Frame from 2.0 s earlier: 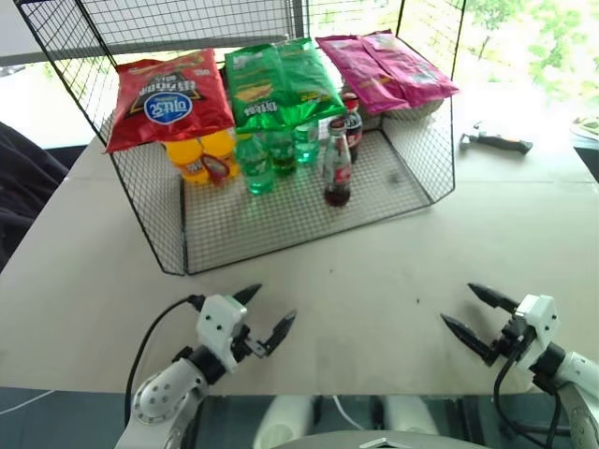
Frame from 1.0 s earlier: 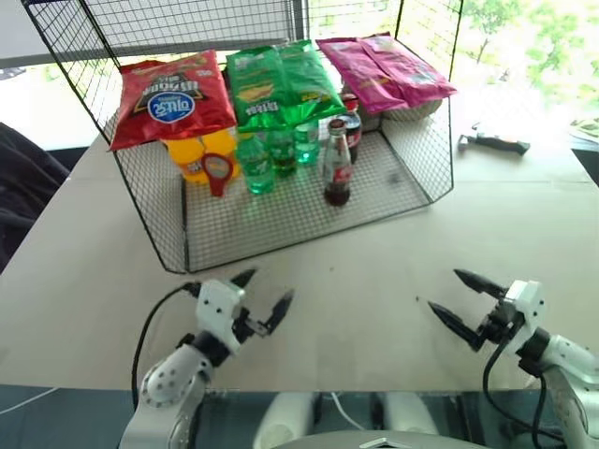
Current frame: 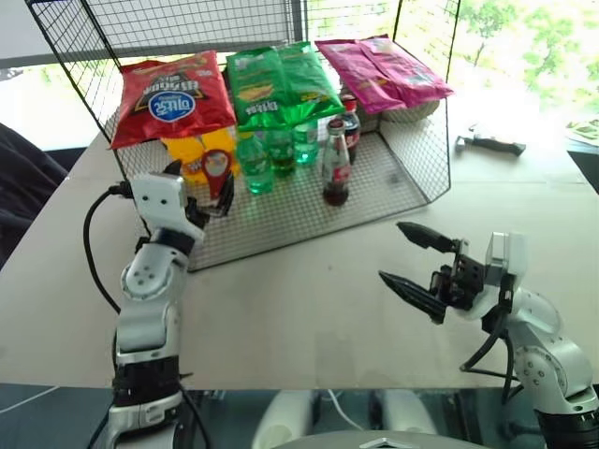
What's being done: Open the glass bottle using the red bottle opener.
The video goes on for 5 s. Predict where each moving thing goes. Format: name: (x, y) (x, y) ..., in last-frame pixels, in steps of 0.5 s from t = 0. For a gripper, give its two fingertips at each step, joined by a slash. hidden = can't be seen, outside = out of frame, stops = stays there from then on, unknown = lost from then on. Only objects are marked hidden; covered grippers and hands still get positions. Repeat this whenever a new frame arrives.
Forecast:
red bottle opener: (216, 170) (215, 172) (238, 180) (276, 193) (324, 205) (337, 213) (346, 218) (347, 217) (397, 187) (426, 170) (429, 167)
left gripper: (181, 159)/(232, 173) (201, 166)/(217, 168) (230, 174)/(237, 174) (268, 187)/(274, 187) (315, 197)/(321, 197) (329, 206)/(334, 207) (338, 211)/(345, 214) (333, 216)/(352, 223) (316, 184)/(345, 202) (306, 159)/(341, 182) (314, 156)/(349, 176)
right gripper: (396, 223)/(378, 271) (397, 224)/(379, 272) (394, 227)/(373, 268) (387, 230)/(364, 262) (366, 236)/(343, 259) (344, 244)/(328, 261) (331, 251)/(324, 258) (331, 250)/(328, 255) (382, 211)/(376, 215) (412, 189)/(405, 192) (415, 186)/(407, 189)

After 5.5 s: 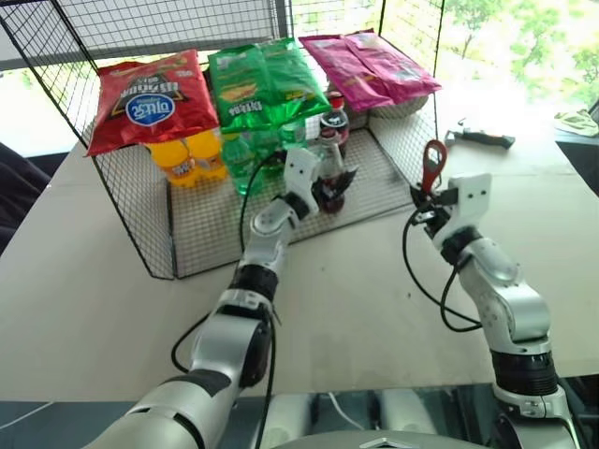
red bottle opener: (432, 165) (465, 151) (471, 147) (470, 149) (465, 149) (423, 165) (373, 185) (352, 193) (351, 195) (353, 192) (358, 189)
glass cola bottle: (330, 174) (341, 218) (345, 226) (340, 227) (340, 227) (340, 228) (340, 229) (340, 230) (340, 231) (343, 230) (345, 230)
red bottle cap: (328, 133) (343, 179) (352, 190) (342, 190) (342, 190) (341, 191) (341, 191) (341, 192) (341, 195) (344, 193) (347, 193)
left gripper: (323, 152)/(358, 169) (339, 197)/(372, 221) (344, 198)/(382, 233) (353, 177)/(384, 212) (351, 183)/(380, 220) (349, 187)/(375, 210) (345, 188)/(370, 206) (343, 189)/(369, 205) (342, 191)/(368, 207) (344, 190)/(371, 204) (347, 189)/(375, 204)
right gripper: (418, 183)/(410, 186) (448, 170)/(439, 173) (452, 166)/(444, 168) (451, 168)/(443, 170) (448, 167)/(440, 170) (415, 172)/(409, 177) (375, 177)/(374, 186) (361, 177)/(362, 187) (361, 176)/(360, 185) (364, 168)/(362, 177) (368, 162)/(366, 171)

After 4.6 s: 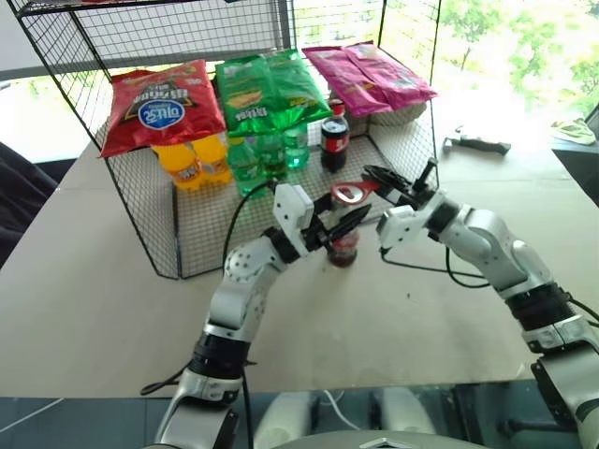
red bottle opener: (354, 191) (358, 189) (384, 153) (355, 193) (354, 195) (360, 183) (380, 151) (385, 159) (362, 183) (309, 227) (305, 222)
glass cola bottle: (343, 230) (345, 230) (343, 230) (343, 230) (344, 230) (345, 230) (344, 230) (344, 230) (343, 230) (343, 230) (333, 222)
red bottle cap: (344, 193) (347, 193) (344, 193) (344, 193) (345, 194) (346, 193) hidden hidden (266, 206) stops
left gripper: (344, 190)/(372, 204) (347, 189)/(375, 204) (356, 187)/(372, 204) (346, 190)/(371, 205) (347, 190)/(372, 205) (350, 188)/(374, 204) (358, 186)/(374, 203) (353, 189)/(375, 210) (342, 200)/(371, 225) (332, 210)/(359, 239) (310, 198)/(335, 228)
right gripper: (364, 166)/(362, 176) (369, 161)/(367, 170) (401, 123)/(396, 132) (363, 175)/(361, 184) (362, 178)/(362, 187) (373, 152)/(370, 162) (396, 116)/(391, 126) (396, 138)/(391, 146) (397, 157)/(383, 171) (407, 181)/(373, 210) (426, 187)/(391, 214)

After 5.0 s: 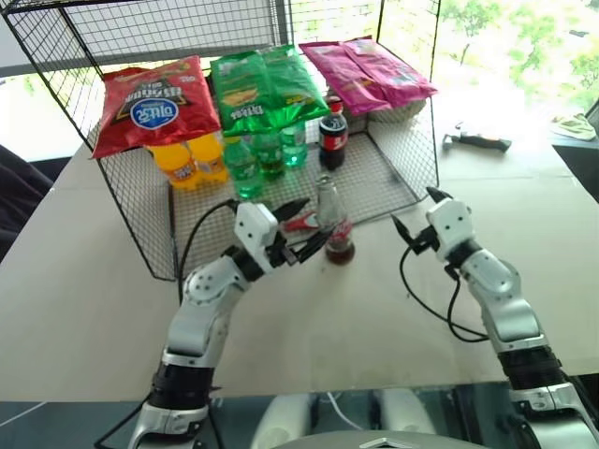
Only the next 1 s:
glass cola bottle: (333, 222) (344, 228) (346, 230)
left gripper: (310, 198)/(335, 228) (321, 209)/(343, 240) (308, 220)/(332, 249)

